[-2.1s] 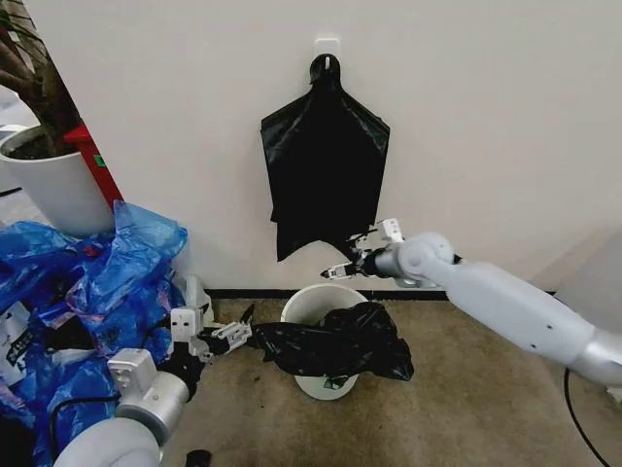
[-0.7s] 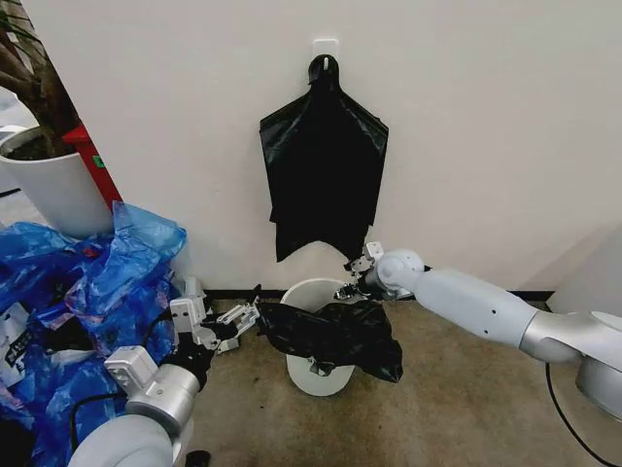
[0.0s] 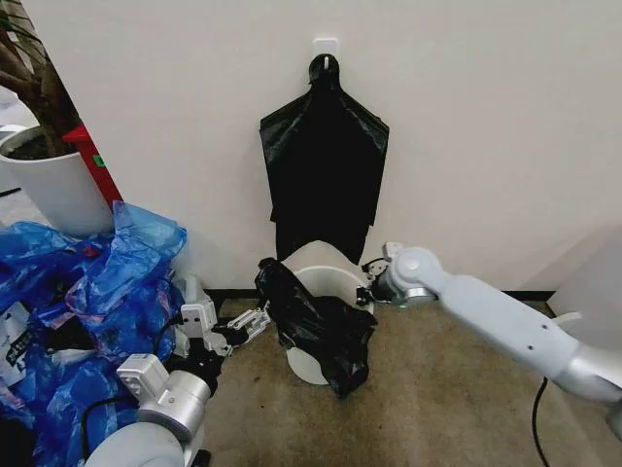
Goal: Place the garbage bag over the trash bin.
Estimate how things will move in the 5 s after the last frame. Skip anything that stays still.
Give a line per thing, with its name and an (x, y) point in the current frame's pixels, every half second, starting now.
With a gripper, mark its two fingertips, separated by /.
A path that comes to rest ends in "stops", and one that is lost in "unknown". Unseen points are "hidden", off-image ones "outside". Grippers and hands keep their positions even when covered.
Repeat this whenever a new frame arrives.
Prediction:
black garbage bag: (320, 325) (330, 323) (337, 330) (339, 345) (339, 348) (339, 348) (339, 348) (339, 348) (339, 348) (339, 344) (339, 340)
white trash bin: (324, 323) (340, 321) (354, 330) (360, 347) stops
robot's left gripper: (224, 296)/(265, 291) (222, 293)/(264, 288) (219, 285)/(260, 279) (212, 275)/(253, 269) (216, 276)/(257, 271) (208, 280)/(248, 278) (173, 275)/(212, 273) (172, 274)/(212, 271) (169, 270)/(209, 266) (195, 272)/(234, 270) (219, 270)/(257, 271)
robot's right gripper: (350, 301)/(350, 301) (366, 310)/(366, 310) (390, 323)/(390, 323) (398, 354)/(398, 354) (412, 357)/(396, 344) (421, 309)/(384, 296) (369, 310)/(335, 300) (353, 326)/(323, 319) (343, 326)/(332, 324) (345, 321)/(345, 321) (353, 311)/(353, 311)

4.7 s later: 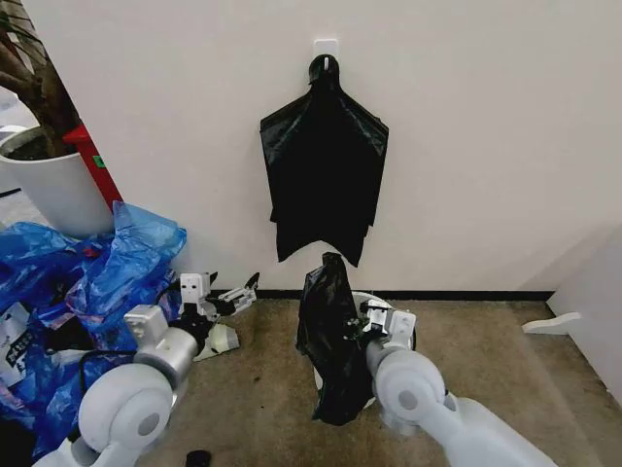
black garbage bag: (339, 341) (338, 339) (339, 338) (339, 338) (337, 339) (337, 339) (339, 338) (338, 338) (342, 337) (337, 321) (331, 304)
white trash bin: (361, 350) (361, 350) (361, 350) (361, 350) (361, 350) (361, 350) (361, 350) (361, 350) (361, 347) (355, 331) (345, 313)
robot's left gripper: (215, 274)/(254, 274) (252, 276)/(289, 278) (278, 306)/(314, 310) (286, 313)/(321, 317) (295, 318)/(330, 320) (298, 322)/(331, 325) (300, 326)/(333, 329) (307, 330)/(324, 331) (319, 333)/(320, 333) (312, 320)/(313, 320) (297, 294)/(298, 294)
robot's right gripper: (350, 316)/(350, 316) (345, 309)/(345, 309) (350, 305)/(350, 305) (346, 307)/(346, 307) (342, 309)/(342, 309) (343, 309)/(343, 309) (346, 309)/(345, 309) (347, 309)/(347, 309) (349, 309)/(349, 309) (360, 298)/(360, 297) (377, 281)/(377, 281)

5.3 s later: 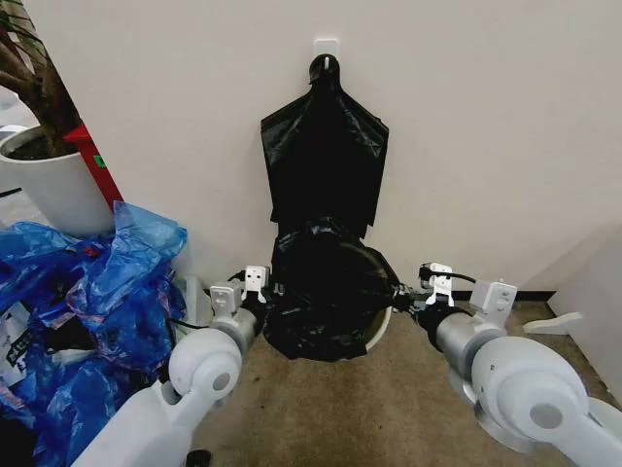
black garbage bag: (328, 291) (331, 297) (343, 297) (351, 299) (353, 300) (347, 297) (338, 292) (329, 287) stops
white trash bin: (335, 299) (332, 311) (337, 312) (344, 313) (349, 312) (345, 307) (336, 300) (328, 293) stops
robot's left gripper: (282, 276)/(283, 276) (281, 278)/(282, 278) (284, 274)/(285, 274) (294, 276)/(295, 276) (302, 279)/(303, 279) (292, 287)/(292, 287) (282, 276)/(283, 276) (281, 258)/(281, 259) stops
robot's right gripper: (388, 280)/(388, 280) (405, 279)/(405, 279) (419, 281)/(418, 281) (420, 295)/(420, 295) (421, 305)/(421, 305) (442, 293)/(425, 288) (414, 294)/(377, 284) (364, 278)/(328, 297) (355, 291)/(323, 312) (349, 295)/(335, 304) (343, 301)/(343, 301)

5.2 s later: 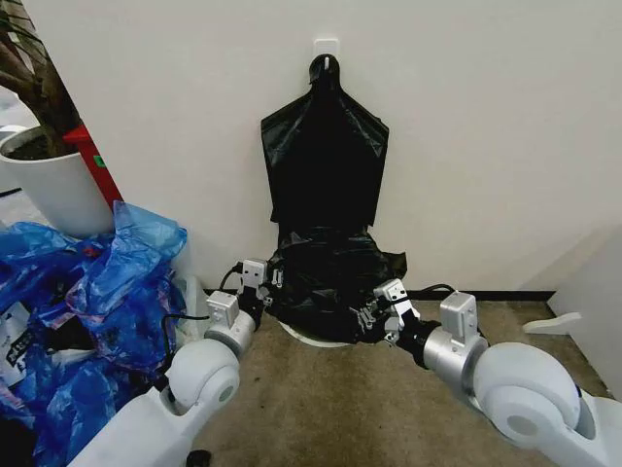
black garbage bag: (331, 285) (333, 286) (334, 287) (336, 289) (330, 294) (316, 307) (325, 341) (337, 353) (338, 357) (343, 362) (352, 366)
white trash bin: (327, 289) (328, 285) (330, 281) (331, 281) (327, 288) (317, 300) (329, 331) (340, 342) (341, 345) (346, 353) (353, 365)
robot's left gripper: (281, 255)/(282, 255) (273, 247)/(274, 247) (278, 249)/(279, 249) (280, 260)/(281, 260) (273, 261)/(273, 261) (269, 268)/(269, 268) (293, 291)/(294, 291) (304, 293)/(305, 293) (304, 296)/(305, 296) (310, 301)/(310, 302) (320, 308)/(320, 309)
robot's right gripper: (343, 300)/(343, 300) (342, 342)/(342, 342) (350, 360)/(350, 360) (357, 361)/(357, 361) (365, 360)/(356, 364) (381, 352)/(350, 366) (371, 277)/(336, 307) (372, 284)/(343, 313) (362, 291)/(349, 302) (361, 293)/(361, 293) (376, 276)/(376, 276)

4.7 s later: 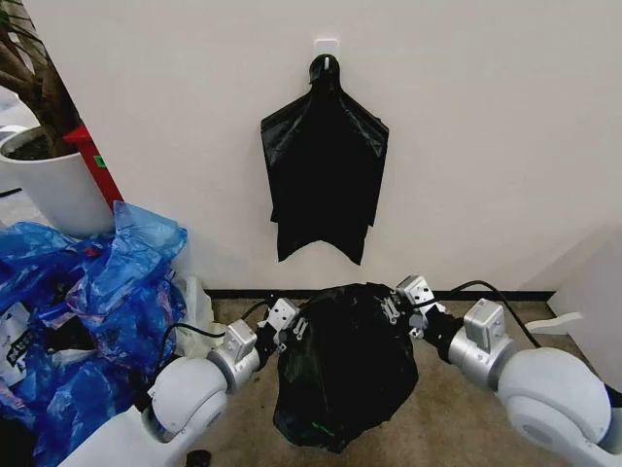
black garbage bag: (345, 365) (357, 368) (370, 373) (378, 375) (377, 372) (363, 360) (356, 359) (343, 343) (337, 333) (343, 336) (364, 350)
white trash bin: (348, 358) (358, 368) (369, 375) (377, 377) (376, 373) (362, 358) (355, 356) (344, 339) (338, 329) (344, 332) (364, 348)
robot's left gripper: (312, 303)/(313, 304) (324, 309)/(324, 310) (335, 304)/(336, 304) (342, 301)/(342, 302) (336, 298)/(336, 299) (321, 304)/(321, 304) (313, 306)/(313, 307) (303, 296)/(303, 296) (284, 291)/(284, 291) (290, 289)/(291, 289) (314, 298)/(314, 298)
robot's right gripper: (365, 288)/(365, 288) (385, 273)/(385, 273) (394, 284)/(393, 284) (403, 289)/(403, 289) (400, 284)/(398, 289) (421, 257)/(405, 279) (452, 234)/(425, 260) (436, 227)/(404, 243) (394, 287)/(362, 287) (356, 315)/(344, 316) (369, 330)/(369, 330)

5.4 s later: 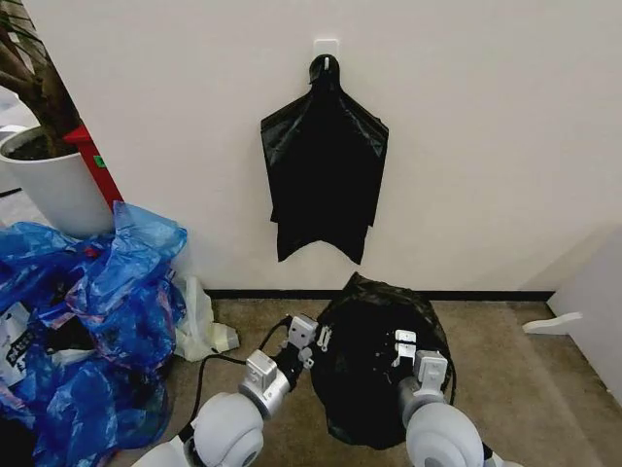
black garbage bag: (380, 362) (394, 373) (401, 380) (397, 376) (389, 370) (387, 367) (394, 370) (392, 370) (400, 377) (400, 377) (383, 365)
white trash bin: (380, 361) (394, 372) (401, 380) (397, 376) (389, 368) (387, 365) (394, 368) (392, 368) (400, 376) (400, 377) (383, 363)
robot's left gripper: (335, 309)/(336, 309) (348, 317)/(349, 318) (359, 327)/(359, 328) (357, 327)/(358, 327) (349, 320)/(350, 321) (341, 311)/(341, 311) (348, 312)/(348, 312) (349, 313)/(350, 313) (356, 318)/(357, 319) (355, 318)/(356, 318) (333, 308)/(334, 309)
robot's right gripper: (379, 336)/(379, 336) (393, 339)/(393, 339) (394, 338)/(394, 338) (401, 336)/(401, 336) (393, 338)/(393, 338) (367, 346)/(367, 346) (356, 353)/(356, 353) (368, 337)/(368, 337) (369, 325)/(369, 325) (372, 325)/(372, 325) (363, 331)/(363, 331)

